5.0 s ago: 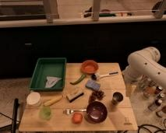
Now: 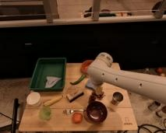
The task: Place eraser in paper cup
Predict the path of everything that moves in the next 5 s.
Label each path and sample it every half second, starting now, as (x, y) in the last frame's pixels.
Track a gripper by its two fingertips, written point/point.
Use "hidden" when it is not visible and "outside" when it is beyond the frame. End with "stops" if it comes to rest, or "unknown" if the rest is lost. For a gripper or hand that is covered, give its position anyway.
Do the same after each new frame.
robot's right gripper: (99, 94)/(92, 76) (95, 93)/(88, 76) (92, 92)/(85, 76) (90, 92)/(82, 76) (87, 92)/(79, 76) (85, 92)/(77, 77) (83, 93)/(75, 78) (82, 94)/(73, 79) (80, 95)/(72, 80) (79, 96)/(72, 81) (80, 97)/(72, 82)

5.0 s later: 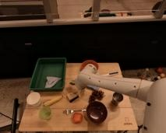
wooden eraser with black felt: (75, 95) (74, 95) (74, 94) (74, 93) (73, 92) (73, 91) (72, 91) (72, 90) (71, 89) (69, 86) (69, 83)
robot's right gripper: (80, 97)/(72, 82) (80, 97)/(73, 83) (81, 97)/(74, 83) (81, 97)/(74, 84) (79, 93)/(77, 88) (78, 90)/(78, 88) (78, 89)/(76, 87) (78, 88)/(75, 83) (78, 88)/(73, 81) (77, 86)/(71, 78) (73, 81)/(71, 78)

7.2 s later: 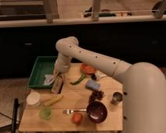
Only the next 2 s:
wooden eraser with black felt: (58, 85) (51, 85) (44, 86) (38, 89) (33, 92)
robot's right gripper: (60, 81)/(59, 80) (54, 81)/(53, 81) (47, 82)/(45, 81) (37, 84)/(36, 83) (33, 87)/(31, 87)

